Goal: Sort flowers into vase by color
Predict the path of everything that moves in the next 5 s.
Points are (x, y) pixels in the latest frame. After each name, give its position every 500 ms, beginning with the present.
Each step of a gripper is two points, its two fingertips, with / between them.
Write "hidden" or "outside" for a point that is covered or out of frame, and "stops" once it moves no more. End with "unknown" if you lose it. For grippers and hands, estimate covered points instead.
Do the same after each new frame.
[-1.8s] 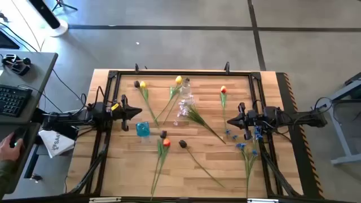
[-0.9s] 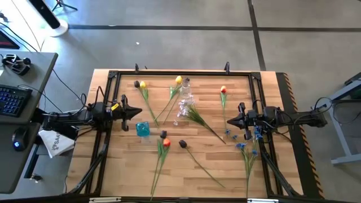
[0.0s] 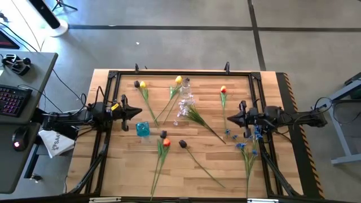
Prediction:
white flower bunch: (195, 116) (195, 116) (195, 116) (195, 116) (192, 111) (187, 98) (181, 85) (184, 66) (187, 50) (184, 56) (182, 63)
robot's right gripper: (227, 118)/(227, 118) (238, 95)/(238, 95) (215, 113)/(215, 112) (201, 124)/(204, 119) (198, 124)/(201, 121) (200, 120)/(200, 119) (188, 98)/(188, 98) (184, 66)/(184, 66) (186, 57)/(186, 56) (184, 64)/(184, 63) (183, 70)/(184, 65)

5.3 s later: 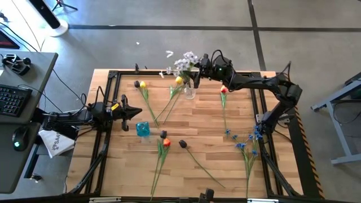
robot's left gripper: (142, 110)/(142, 110) (142, 110)/(142, 110) (142, 108)/(142, 108) (139, 104)/(139, 104) (126, 87)/(126, 87) (138, 93)/(138, 93) (148, 103)/(148, 103) (150, 95)/(150, 95) (143, 96)/(148, 96) (132, 95)/(138, 94) (138, 90)/(143, 89)
robot's right gripper: (183, 71)/(186, 63) (204, 74)/(208, 67) (216, 102)/(221, 97) (211, 109)/(216, 106) (210, 105)/(216, 102) (210, 103)/(216, 99) (210, 103)/(216, 99) (212, 105)/(217, 100) stops

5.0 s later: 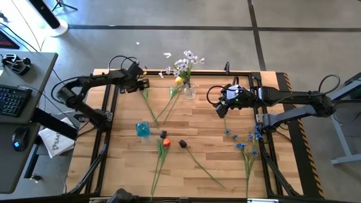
black tulip: (146, 101) (146, 100) (139, 95) (134, 86) (128, 89) (135, 96) (141, 101) (144, 108) stops
robot's left gripper: (138, 90)/(143, 89) (139, 91)/(140, 91) (139, 84)/(139, 84) (133, 72)/(133, 72) (128, 80)/(128, 80) (137, 89)/(137, 89) (142, 94)/(142, 94) (141, 100)/(142, 103) (134, 87)/(135, 92) (133, 81)/(135, 85) (134, 84)/(136, 88)
robot's right gripper: (213, 105)/(218, 99) (213, 105)/(218, 100) (213, 105)/(218, 100) (211, 103)/(216, 97) (209, 94)/(214, 88) (208, 94)/(212, 87) (207, 93)/(212, 87) (207, 95)/(212, 88) (218, 108)/(224, 104) stops

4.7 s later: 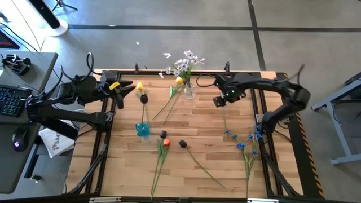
orange tulip: (224, 105) (224, 105) (223, 96) (210, 74) (197, 62) (195, 72) (197, 79) stops
robot's left gripper: (133, 83)/(135, 87) (134, 84)/(136, 88) (134, 85)/(136, 90) (134, 85)/(136, 90) (134, 85)/(136, 89) (134, 85)/(136, 89) (134, 85)/(136, 89) (134, 85)/(136, 90) (134, 85)/(136, 90) (134, 88)/(136, 93) (135, 91)/(136, 96)
robot's right gripper: (221, 106)/(229, 103) (219, 107)/(224, 105) (223, 98)/(223, 98) (203, 61)/(203, 61) (192, 63)/(192, 63) (192, 72)/(194, 71) (202, 81)/(207, 75) (218, 94)/(224, 89) (227, 122)/(235, 119) (237, 162)/(246, 159) (246, 172)/(255, 171)

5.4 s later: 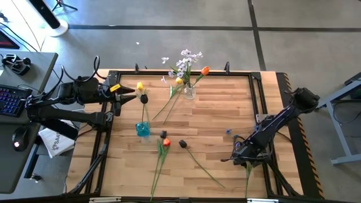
blue flower bunch: (248, 155) (230, 148) (200, 94) (178, 68) (164, 70) (152, 74) (130, 78) (133, 87) (135, 97) (137, 101) (135, 111)
robot's left gripper: (135, 91)/(136, 96) (136, 94)/(137, 99) (141, 93)/(141, 98) (157, 88)/(157, 95) (166, 93)/(166, 100) (149, 95)/(149, 95) (139, 108)/(139, 108) (139, 112)/(139, 112) (141, 114)/(141, 114) (142, 113)/(142, 113) (142, 116)/(143, 122)
robot's right gripper: (246, 168)/(253, 168) (231, 163)/(232, 163) (189, 123)/(189, 123) (168, 87)/(168, 87) (160, 90)/(160, 90) (169, 84)/(168, 75) (174, 71)/(174, 61) (174, 64)/(174, 54) (173, 63)/(174, 53) (172, 65)/(173, 55) (173, 69)/(174, 60)

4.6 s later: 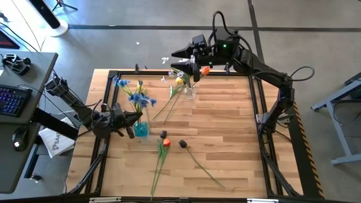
blue flower bunch: (137, 101) (134, 113) (127, 122) (122, 125) (125, 123) (129, 120) (134, 118) (139, 118) (144, 117) stops
robot's left gripper: (142, 113)/(142, 113) (141, 117)/(142, 123) (133, 121)/(133, 127) (132, 123)/(131, 129) (133, 116)/(133, 122) (133, 117)/(134, 125) (121, 121)/(123, 130) (109, 130)/(113, 138) (109, 133)/(112, 140) (119, 142)/(120, 152) (116, 155)/(118, 165)
robot's right gripper: (172, 65)/(172, 55) (173, 71)/(174, 62) (177, 77)/(178, 68) (179, 80)/(180, 72) (179, 80)/(180, 72) (179, 80)/(180, 72) (182, 83)/(183, 75) (202, 128)/(201, 119) (198, 152)/(201, 143) (181, 163)/(186, 156) (163, 160)/(170, 157)

